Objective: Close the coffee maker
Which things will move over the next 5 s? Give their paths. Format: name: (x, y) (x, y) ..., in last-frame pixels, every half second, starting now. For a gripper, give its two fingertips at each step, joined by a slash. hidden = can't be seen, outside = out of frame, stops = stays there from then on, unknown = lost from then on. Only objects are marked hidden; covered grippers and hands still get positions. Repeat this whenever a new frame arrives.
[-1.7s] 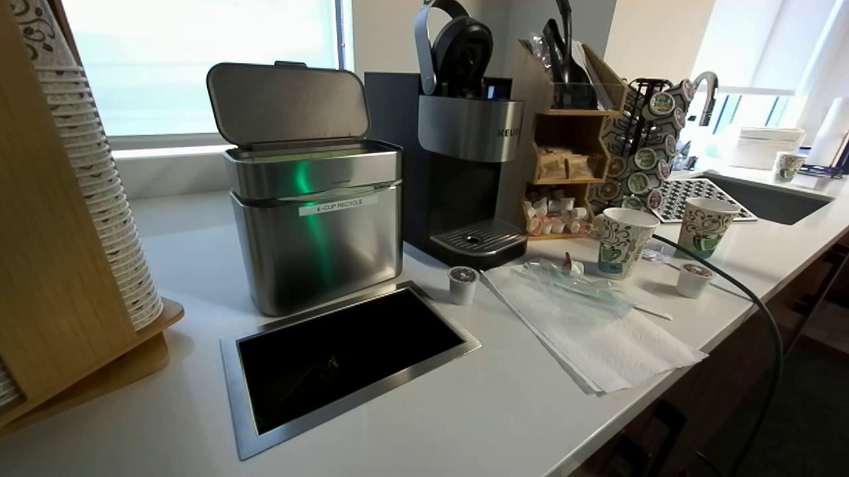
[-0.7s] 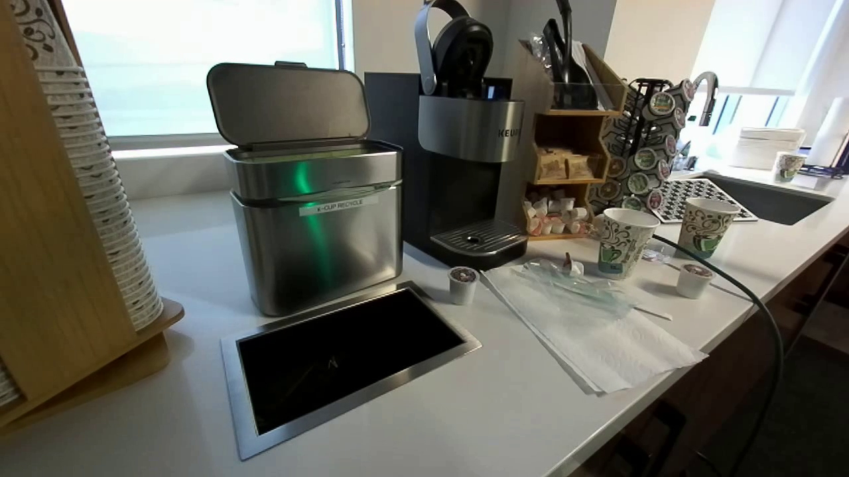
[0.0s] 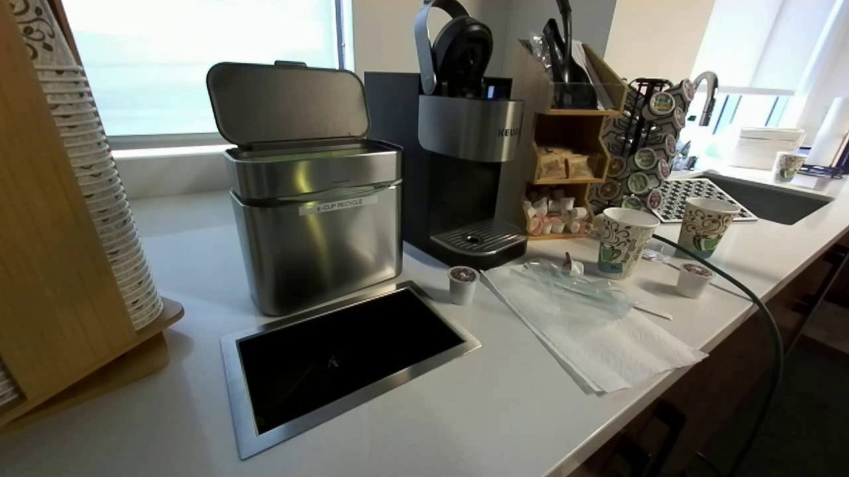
robot gripper: outside outside outside (466, 4)/(472, 4) outside (462, 13)/(468, 14) (461, 8)/(467, 8) (461, 15)/(468, 16) (462, 6)/(480, 8) (462, 17)/(506, 15) outside

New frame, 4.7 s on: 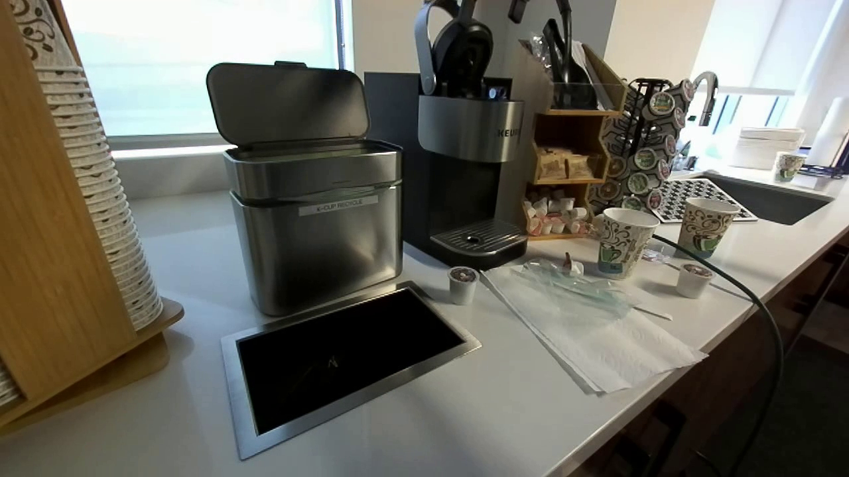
robot gripper: (462, 25)/(515, 21) outside outside outside outside outside (423, 8)/(436, 5) (421, 16)/(444, 13) (430, 12)/(446, 12) (442, 6)/(449, 10) (438, 21)/(445, 25)

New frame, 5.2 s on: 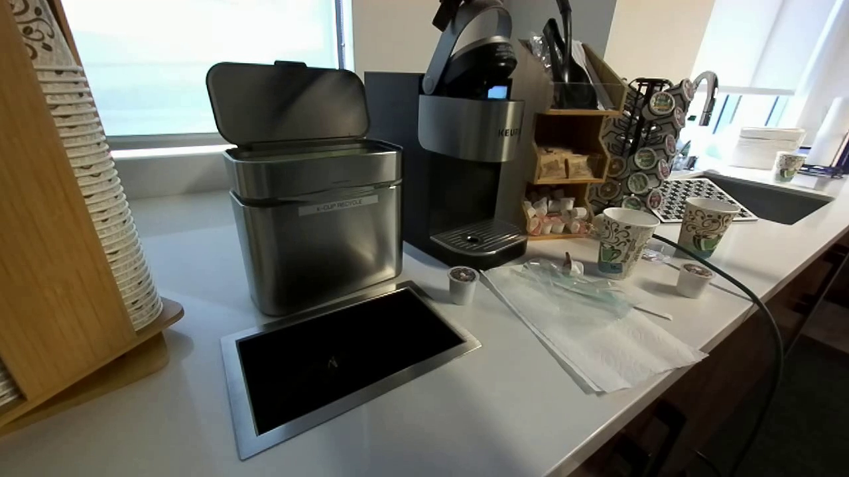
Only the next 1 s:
black coffee maker lid with silver handle: (470, 52) (477, 73) (476, 87)
robot gripper: (436, 27)/(443, 30) (450, 70)/(457, 72) (436, 81)/(443, 83)

